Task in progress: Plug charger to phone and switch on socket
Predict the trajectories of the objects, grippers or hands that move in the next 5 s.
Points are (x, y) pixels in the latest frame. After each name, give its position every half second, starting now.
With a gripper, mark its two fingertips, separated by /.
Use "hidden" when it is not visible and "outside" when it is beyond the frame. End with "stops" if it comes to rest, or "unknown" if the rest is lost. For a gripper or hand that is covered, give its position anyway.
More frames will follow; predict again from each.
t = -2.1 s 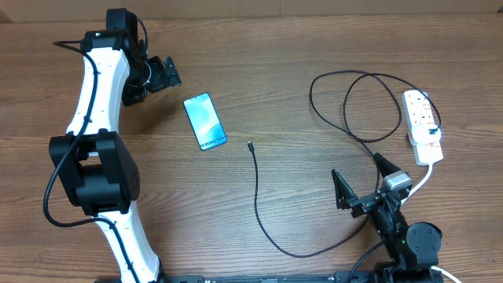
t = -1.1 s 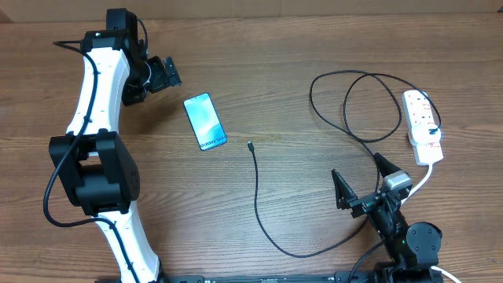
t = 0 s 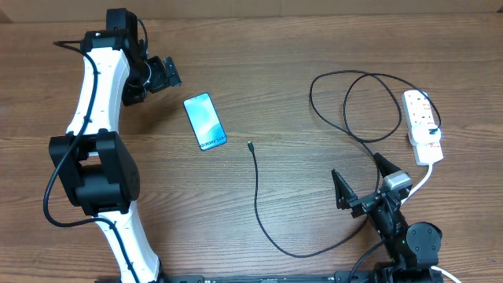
robot's left gripper: (144, 100)/(177, 84) (144, 100)/(177, 84) (144, 100)/(177, 84) (144, 100)/(177, 84) (144, 100)/(177, 84) (144, 100)/(177, 84) (144, 100)/(177, 84) (144, 98)/(177, 82) (175, 93)/(183, 90) (185, 105)/(219, 101) (188, 123)/(222, 118)

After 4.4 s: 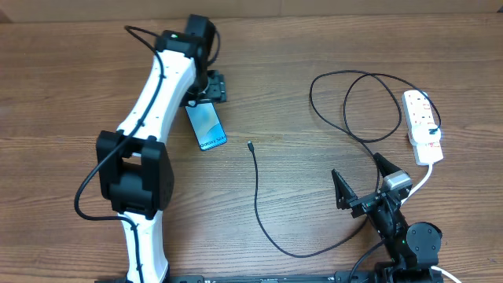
blue-screen Galaxy smartphone: (205, 121) (205, 121) (205, 121) (205, 121) (209, 124) (211, 124) (214, 124) (216, 121) (217, 115) stops
robot's left gripper: (187, 104)/(217, 100) (186, 121)/(220, 117) (186, 125)/(219, 118) (190, 127)/(220, 118) (197, 128)/(220, 122) (196, 127)/(225, 120) (203, 126)/(223, 120) (206, 124)/(227, 118) (205, 116)/(227, 110) stops

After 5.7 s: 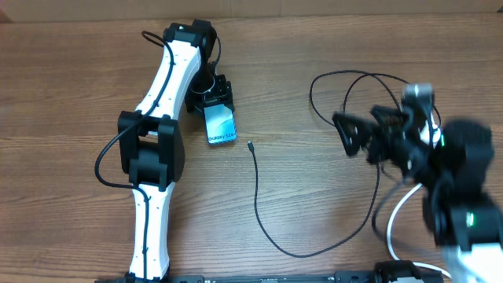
robot's right gripper: (336, 113)/(370, 106) (301, 86)/(322, 93) (271, 102)/(296, 108) (266, 108)/(291, 114) (272, 108)/(299, 115) (272, 108)/(299, 115) (272, 108)/(299, 115) (272, 108)/(300, 115) (273, 112)/(300, 120) (252, 119)/(280, 123) (243, 124)/(268, 132)

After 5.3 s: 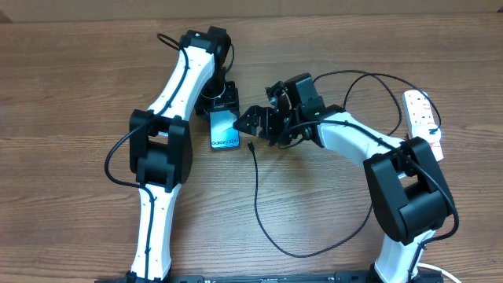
blue-screen Galaxy smartphone: (223, 119) (222, 120) (222, 120) (223, 120) (224, 121) (224, 121) (222, 123) (220, 125) (224, 107) (224, 89) (225, 82)
robot's left gripper: (211, 118)/(231, 114) (209, 119)/(230, 115) (211, 120)/(232, 116) (213, 121)/(234, 116) (214, 121)/(235, 117) (215, 120)/(236, 116) (213, 121)/(241, 115) (210, 122)/(243, 115) (209, 100)/(225, 83) (224, 75)/(226, 62) (234, 72)/(235, 64)
robot's right gripper: (234, 127)/(258, 134) (224, 126)/(246, 132) (227, 128)/(241, 132) (228, 130)/(238, 134) (225, 132)/(232, 135) (226, 133)/(231, 135) (227, 135)/(227, 135) (226, 136)/(226, 136) (232, 118)/(232, 118) (230, 100)/(230, 100) (229, 96)/(229, 96)

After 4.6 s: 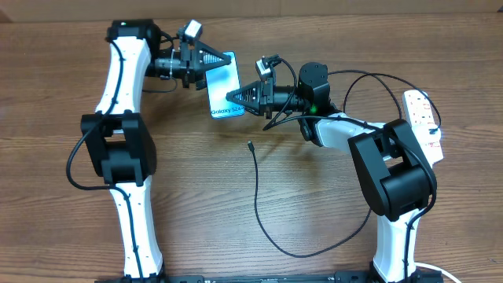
blue-screen Galaxy smartphone: (224, 85) (225, 82) (224, 81) (229, 82) (224, 98) (220, 102) (221, 105) (231, 105) (231, 102) (232, 100) (234, 96)
robot's left gripper: (229, 73)/(230, 60) (234, 72)/(235, 65) (234, 71)/(234, 71) (239, 73)/(239, 73) (230, 93)/(230, 93) (227, 95)/(227, 95) (230, 99)/(230, 99) (240, 99)/(240, 99) (240, 96)/(241, 96) (240, 95)/(241, 95) (242, 87)/(242, 87)
robot's right gripper: (229, 98)/(229, 98) (229, 96)/(229, 96) (229, 96)/(229, 96) (226, 95)/(229, 105) (232, 102)/(239, 115) (258, 110)/(268, 124) (265, 113)/(275, 124) (289, 106)/(307, 115) (287, 132)/(322, 141) (305, 140)/(305, 140) (304, 142)/(304, 142)

